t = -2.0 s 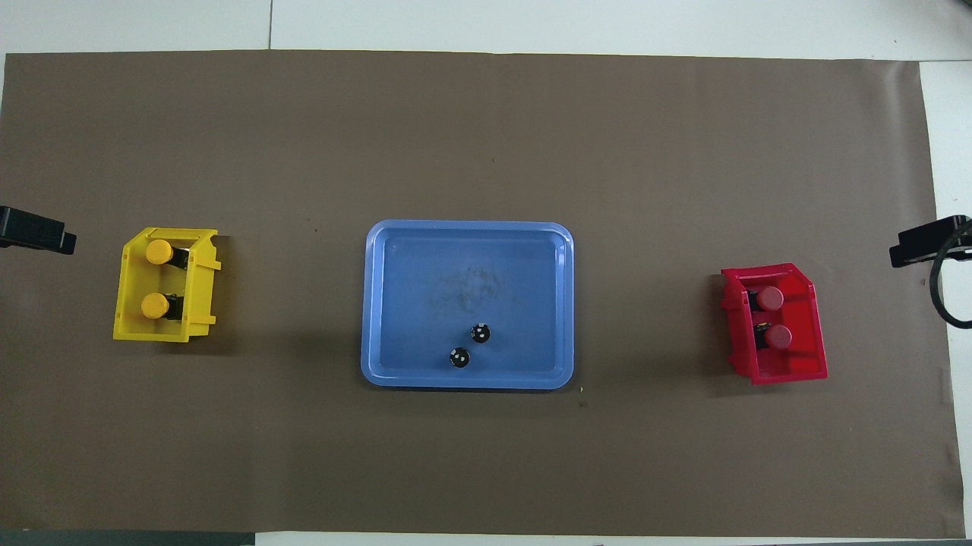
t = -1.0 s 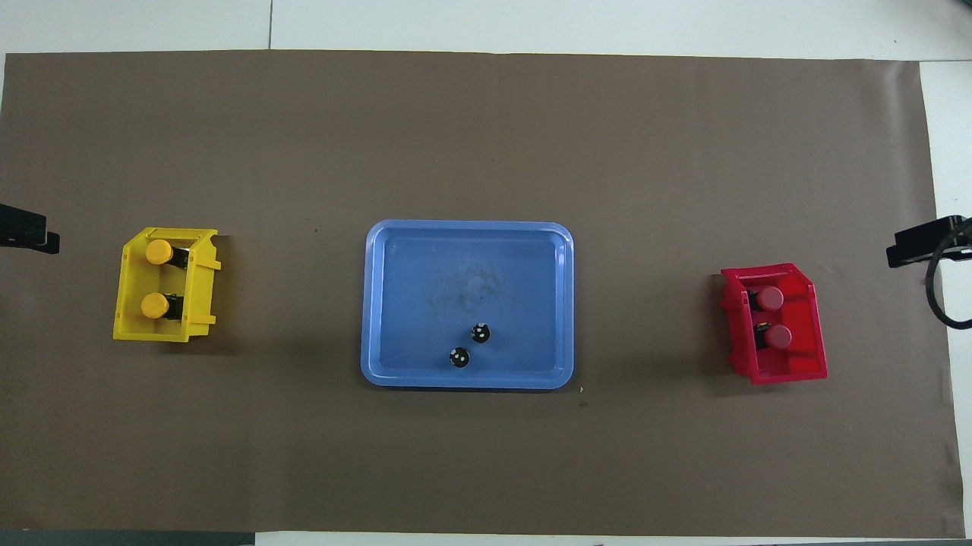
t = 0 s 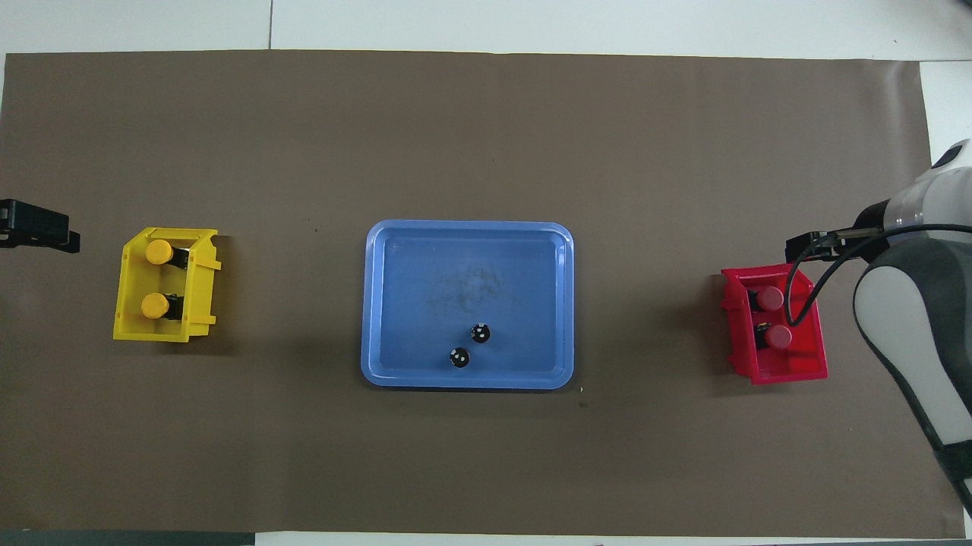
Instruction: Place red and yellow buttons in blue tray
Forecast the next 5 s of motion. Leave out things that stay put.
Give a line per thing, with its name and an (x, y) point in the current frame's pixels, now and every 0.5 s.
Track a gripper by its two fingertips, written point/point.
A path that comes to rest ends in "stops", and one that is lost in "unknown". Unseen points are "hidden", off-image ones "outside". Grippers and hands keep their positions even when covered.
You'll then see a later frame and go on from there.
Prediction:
red push button: (767, 299) (767, 299) (767, 299) (767, 299) (767, 299) (767, 299) (768, 274) (718, 214) hidden hidden hidden
robot's left gripper: (68, 242)/outside (75, 246)/outside (81, 248)/outside (89, 263)/(8, 269) (111, 265)/(37, 271) (124, 260)/(64, 265) (152, 281)/(104, 286) (161, 293)/(116, 297) (165, 298)/(125, 301) (167, 298)/(129, 301) (168, 302)/(143, 303)
robot's right gripper: (842, 251)/(790, 254) (805, 275)/(762, 278) (795, 284)/(755, 286) (791, 288)/(752, 291) (787, 293)/(750, 296) (780, 294)/(755, 296) (810, 269)/(783, 273) (655, 207)/(625, 207) (509, 244)/(484, 241) (507, 252)/(483, 249) (514, 250)/(470, 245)

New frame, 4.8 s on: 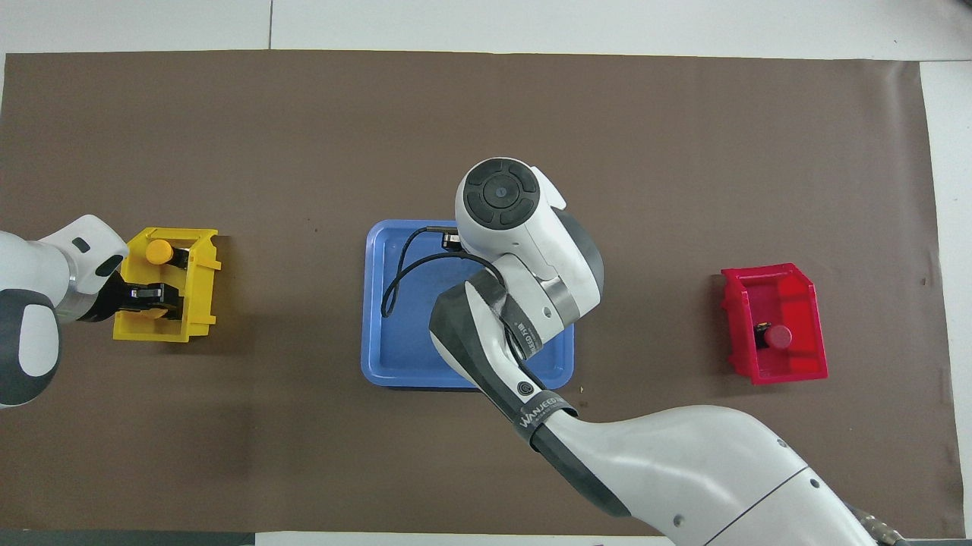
red push button: (775, 337) (775, 337) (775, 337) (775, 337) (775, 337) (775, 337) (775, 337) (775, 337) (775, 334) (778, 305) (697, 258)
yellow push button: (160, 306) (154, 304) (238, 279) (322, 268) (408, 265) (439, 259) stops
robot's left gripper: (173, 301)/(136, 304) (158, 299)/(133, 301) (188, 263)/(158, 267) (364, 254)/(338, 258) (432, 254)/(407, 258) (445, 248)/(421, 252) (453, 248)/(422, 253) (392, 232)/(338, 243) (188, 230)/(134, 237) (148, 238)/(100, 244) (166, 246)/(126, 251)
robot's right gripper: (507, 255)/(475, 252) (569, 220)/(521, 215) (788, 277)/(737, 280) (829, 311)/(785, 316) (808, 320)/(768, 324) (795, 324)/(758, 328) (794, 327)/(758, 332) (794, 330)/(760, 336) (789, 331)/(765, 334) (820, 304)/(794, 309) (733, 243)/(704, 248)

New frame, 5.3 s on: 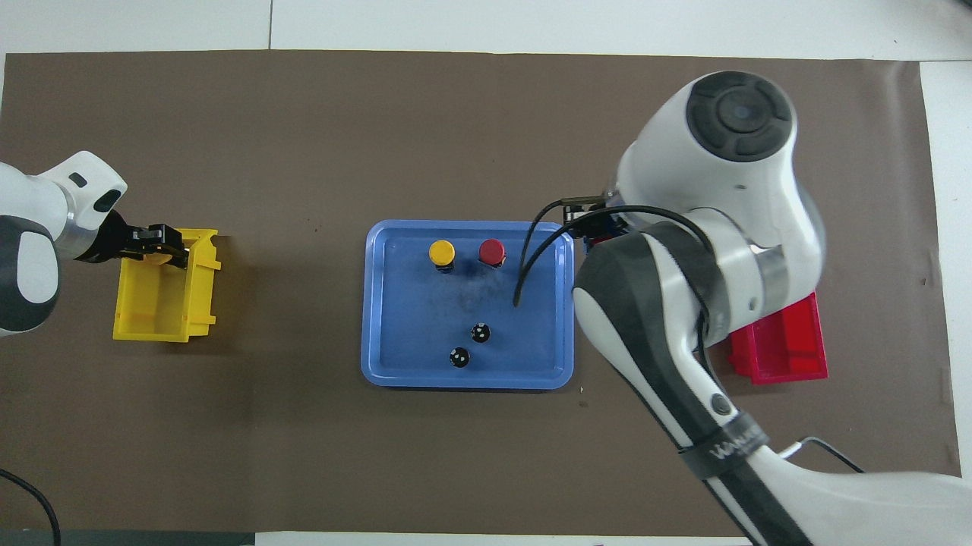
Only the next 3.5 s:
red push button: (598, 235) hidden hidden hidden (545, 256) stops
yellow push button: (166, 253) (166, 253) (170, 253) (236, 242) (339, 252) (392, 262) stops
robot's left gripper: (177, 248)/(138, 252) (179, 250)/(144, 253) (171, 249)/(147, 251) (200, 222)/(172, 228) (360, 242)/(334, 248) (405, 256)/(381, 261) (416, 256)/(372, 266) (374, 255)/(313, 264)
robot's right gripper: (618, 234)/(589, 235) (561, 238)/(535, 237) (563, 247)/(538, 246) (559, 254)/(533, 254) (601, 231)/(542, 225) (779, 206)/(703, 196) (970, 231)/(882, 220) outside/(891, 228)

